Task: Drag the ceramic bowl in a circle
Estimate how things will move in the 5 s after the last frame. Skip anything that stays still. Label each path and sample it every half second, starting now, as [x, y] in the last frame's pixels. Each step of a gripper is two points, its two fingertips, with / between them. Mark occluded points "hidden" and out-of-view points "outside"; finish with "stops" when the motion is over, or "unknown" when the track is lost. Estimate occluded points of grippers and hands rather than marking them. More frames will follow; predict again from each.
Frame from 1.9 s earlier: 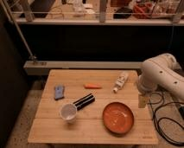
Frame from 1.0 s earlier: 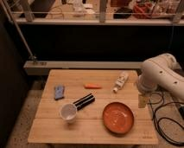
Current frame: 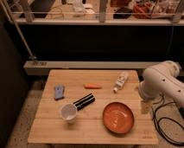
orange ceramic bowl: [118, 118] [118, 118] [118, 118] [118, 118] [118, 118] [118, 118] [118, 118] [118, 118] [118, 118] [118, 118] [115, 114]
robot's right gripper: [145, 114]/[138, 92] [146, 117]/[137, 95] [146, 120]/[136, 98] [144, 122]/[133, 101] [142, 125]/[130, 104] [141, 127]/[129, 106] [141, 129]/[129, 109] [141, 130]/[128, 110] [141, 131]/[127, 112] [137, 130]/[128, 117] [130, 126]/[127, 122]

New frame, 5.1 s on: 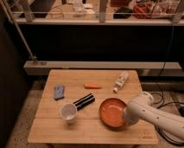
orange ceramic bowl: [114, 113] [110, 108] [106, 106] [103, 103] [100, 101] [96, 99] [92, 95] [95, 93] [95, 91] stops
black striped bar: [84, 102] [84, 102] [83, 102] [83, 101] [82, 100] [80, 99] [77, 98] stops
orange carrot: [92, 86] [92, 86] [92, 86] [92, 86] [92, 86] [92, 86] hidden [94, 81] [95, 80] [96, 77] [96, 77]
robot's right gripper: [126, 125]/[124, 122] [121, 121]/[119, 119] [118, 118]/[116, 116] [114, 115]/[112, 113] [111, 112]/[109, 110] [107, 110]/[105, 108] [103, 106]/[101, 104] [105, 103]/[103, 101] [105, 101]/[103, 99] [105, 102]/[104, 100] [106, 103]/[105, 101]

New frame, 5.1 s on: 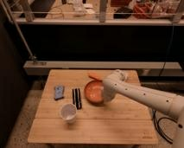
orange ceramic bowl: [97, 92] [98, 92] [98, 92] [99, 92] [97, 93] [90, 99] [88, 107] [105, 108] [119, 104] [116, 101] [100, 101]
black striped bar: [77, 98] [77, 98] [77, 98] [77, 98] [77, 98] [73, 99] [68, 100] stops
robot's right gripper: [106, 103]/[104, 101] [106, 103]/[104, 101] [106, 103]/[105, 101] [109, 103]/[107, 101] [108, 104]/[106, 101] [97, 111]/[95, 109] [100, 117]/[97, 116] [118, 120]/[116, 119] [133, 118]/[130, 115] [130, 112]/[128, 110] [113, 110]/[111, 108]

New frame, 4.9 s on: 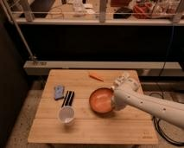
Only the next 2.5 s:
orange ceramic bowl: [103, 100] [88, 105] [91, 111] [109, 112] [120, 105] [116, 100]
robot's right gripper: [116, 110]/[114, 108] [102, 113]/[100, 111] [106, 118]/[104, 117] [126, 123]/[123, 121] [137, 115]/[134, 113] [128, 110]/[126, 108]

